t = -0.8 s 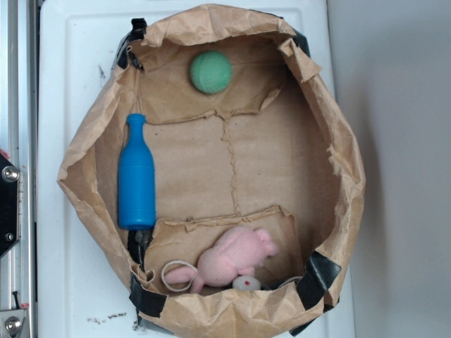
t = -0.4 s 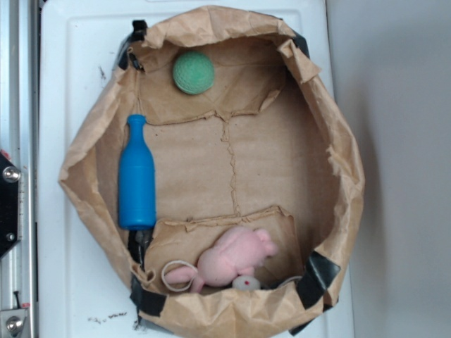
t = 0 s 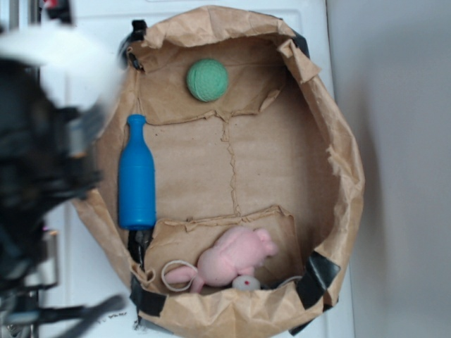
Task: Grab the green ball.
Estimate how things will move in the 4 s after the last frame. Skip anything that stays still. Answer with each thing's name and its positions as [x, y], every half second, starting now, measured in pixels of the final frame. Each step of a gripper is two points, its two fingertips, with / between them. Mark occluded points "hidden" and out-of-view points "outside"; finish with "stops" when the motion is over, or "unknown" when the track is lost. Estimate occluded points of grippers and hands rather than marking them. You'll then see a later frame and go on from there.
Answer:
green ball: [207, 80] hidden hidden hidden hidden hidden [207, 80] hidden [201, 99]
black robot gripper: outside [173, 109]/[236, 116] [182, 109]/[245, 115] [176, 104]/[236, 109] [185, 94]/[241, 100] [193, 83]/[247, 91] [188, 77]/[238, 86] [179, 85]/[223, 94] [179, 95]/[223, 102]

